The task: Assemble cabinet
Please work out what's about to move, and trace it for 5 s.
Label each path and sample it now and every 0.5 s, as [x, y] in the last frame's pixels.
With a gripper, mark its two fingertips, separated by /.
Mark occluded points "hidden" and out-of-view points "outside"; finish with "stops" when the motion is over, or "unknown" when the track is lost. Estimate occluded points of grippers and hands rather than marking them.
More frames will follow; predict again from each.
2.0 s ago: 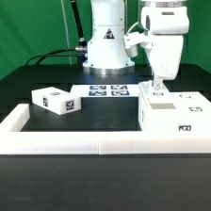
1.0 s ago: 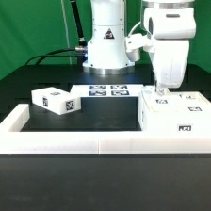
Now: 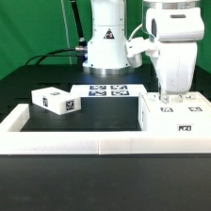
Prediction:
gripper: [165, 100]/[164, 98] [166, 101]/[162, 93] [148, 91]/[145, 80] [135, 71]/[148, 69] [136, 76]/[151, 73] [138, 74]/[169, 71] [146, 79]/[184, 75] [152, 86]/[189, 83] [142, 98]/[180, 95] [143, 98]/[180, 95] [146, 112]/[184, 109]

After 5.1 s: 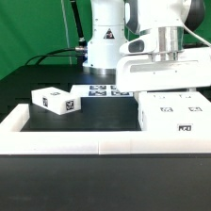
white cabinet door: [163, 103] [163, 103] [160, 102] [157, 101] [155, 94] [156, 91] [158, 90] [159, 90] [160, 90] [161, 91] [165, 98]
white cabinet body: [175, 113] [175, 113] [173, 112] [171, 111] [169, 104] [169, 100] [171, 98] [172, 97] [173, 96] [174, 95] [177, 98]
gripper: [147, 113]/[184, 110] [146, 114]/[183, 111] [159, 113]/[168, 112] [163, 113]/[163, 113] [159, 92]/[159, 92] [163, 72]/[163, 72] [164, 69]/[164, 69] [166, 61]/[166, 61] [166, 60]/[166, 60] [171, 51]/[171, 51] [162, 51]/[162, 51]

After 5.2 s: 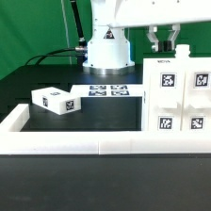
white cabinet top block: [56, 100] [56, 100] [56, 100] [56, 100] [56, 100] [56, 100] [56, 100] [56, 100] [57, 100] [79, 84] [114, 57]
gripper: [163, 51]/[163, 51] [148, 53]/[178, 50] [110, 64]/[145, 60] [79, 69]/[114, 63] [61, 77]/[93, 70] [43, 88]/[73, 80] [38, 98]/[68, 92] [40, 104]/[69, 97] [44, 103]/[66, 98] [50, 93]/[71, 88] [83, 60]/[106, 55]

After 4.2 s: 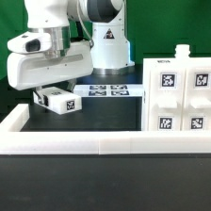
white cabinet top block: [57, 100] [93, 73] [128, 46] [154, 28] [162, 29] [172, 32] [182, 36] [182, 37] [186, 44] stops
gripper: [44, 103]/[65, 98] [60, 79]/[82, 74] [104, 47]/[129, 44] [134, 32]/[161, 28] [148, 30]/[176, 26] [169, 36]/[197, 31] [164, 39]/[192, 34] [164, 40]/[191, 35] [168, 48]/[196, 42] [167, 54]/[194, 49] [167, 54]/[194, 49]

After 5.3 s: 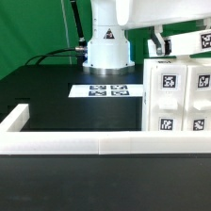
gripper: [167, 54]/[195, 49] [165, 54]/[197, 49] [166, 54]/[201, 49] [173, 52]/[203, 49] [175, 53]/[196, 51] [180, 52]/[191, 52] [185, 51]/[189, 53] [184, 43]/[194, 41] [186, 31]/[200, 24] [181, 29]/outside [178, 30]/outside

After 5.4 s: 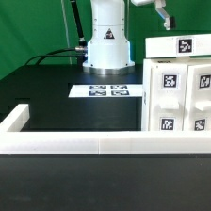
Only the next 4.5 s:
gripper: [176, 28]/outside [179, 30]/outside [187, 29]/[206, 24] [195, 31]/[195, 30] [190, 41]/[186, 39] [187, 43]/[186, 40] [180, 43]/[192, 40] [169, 44]/[199, 40] [168, 44]/[202, 40] [166, 44]/[202, 40]

